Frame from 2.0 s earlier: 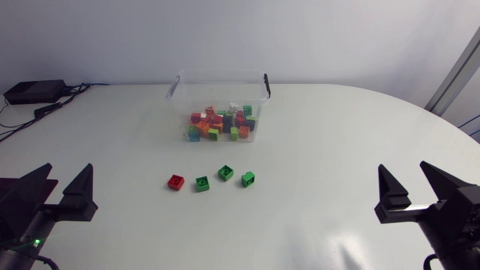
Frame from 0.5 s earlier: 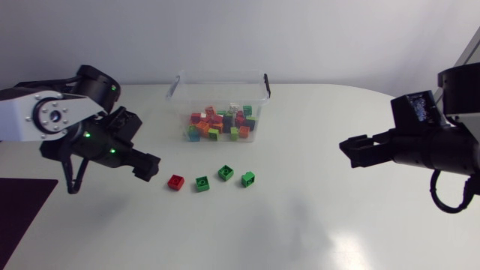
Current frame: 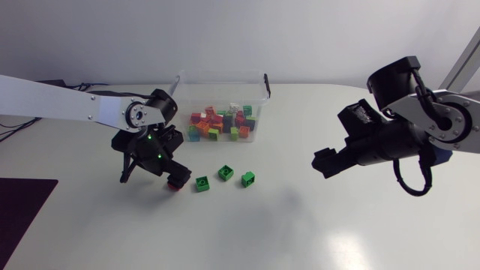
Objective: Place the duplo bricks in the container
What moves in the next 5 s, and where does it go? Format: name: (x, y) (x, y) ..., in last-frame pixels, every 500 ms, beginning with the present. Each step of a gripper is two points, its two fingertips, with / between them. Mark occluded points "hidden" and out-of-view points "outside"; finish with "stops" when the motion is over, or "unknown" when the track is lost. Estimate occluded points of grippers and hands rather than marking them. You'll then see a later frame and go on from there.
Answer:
red duplo brick: (175, 182) (174, 182) (169, 170) (164, 112) (174, 82) (187, 75) (194, 79) (212, 121) (212, 123) stops
robot's left gripper: (160, 177)/(182, 190) (168, 182)/(182, 189) (167, 178)/(176, 182) (158, 110)/(168, 113) (170, 79)/(180, 81) (188, 78)/(197, 80) (197, 69)/(207, 71) (172, 51)/(201, 55) (160, 98)/(188, 114) (175, 135)/(193, 159) (190, 161)/(196, 188)
robot's right gripper: (311, 170)/(340, 158) (289, 176)/(316, 162) (263, 174)/(286, 158) (243, 189)/(264, 173) (244, 187)/(256, 177) (245, 167)/(253, 162) (245, 134)/(254, 129) (240, 92)/(250, 88) (232, 79)/(241, 75) (224, 79)/(239, 73) (232, 70)/(262, 60)

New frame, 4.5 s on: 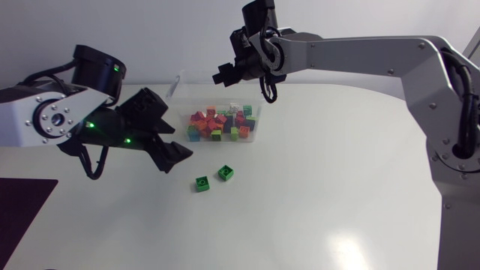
green duplo brick: (202, 184) (202, 184) (202, 184) (195, 166) (183, 136) (181, 80) (189, 73) (198, 72) hidden (209, 119) (209, 119)
robot's left gripper: (175, 135)/(193, 159) (190, 161)/(196, 188) (199, 176)/(201, 199) (202, 183)/(203, 191) (181, 141)/(184, 149) (181, 84)/(187, 90) (188, 76)/(195, 80) (197, 74)/(204, 77) (183, 53)/(207, 59) (144, 43)/(175, 50) (131, 56)/(163, 65)
robot's right gripper: (224, 79)/(239, 73) (232, 70)/(262, 60) (245, 120)/(274, 105) (243, 150)/(269, 134) (227, 178)/(248, 160) (216, 184)/(234, 166) (220, 180)/(231, 170) (232, 169)/(239, 163) (248, 110)/(256, 105) (238, 59)/(248, 55) (225, 61)/(234, 57)

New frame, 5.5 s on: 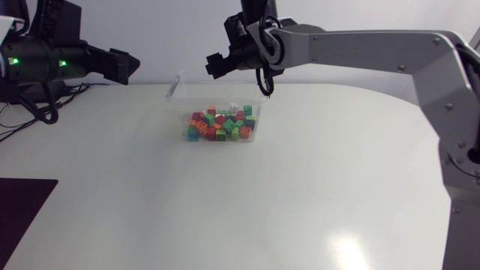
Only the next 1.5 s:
robot's left gripper: (108, 57)/(143, 68) (68, 63)/(110, 78) (52, 88)/(98, 105) (43, 113)/(92, 131)
robot's right gripper: (213, 68)/(238, 58) (280, 43)/(316, 33) (353, 57)/(399, 47) (393, 109)/(445, 100)

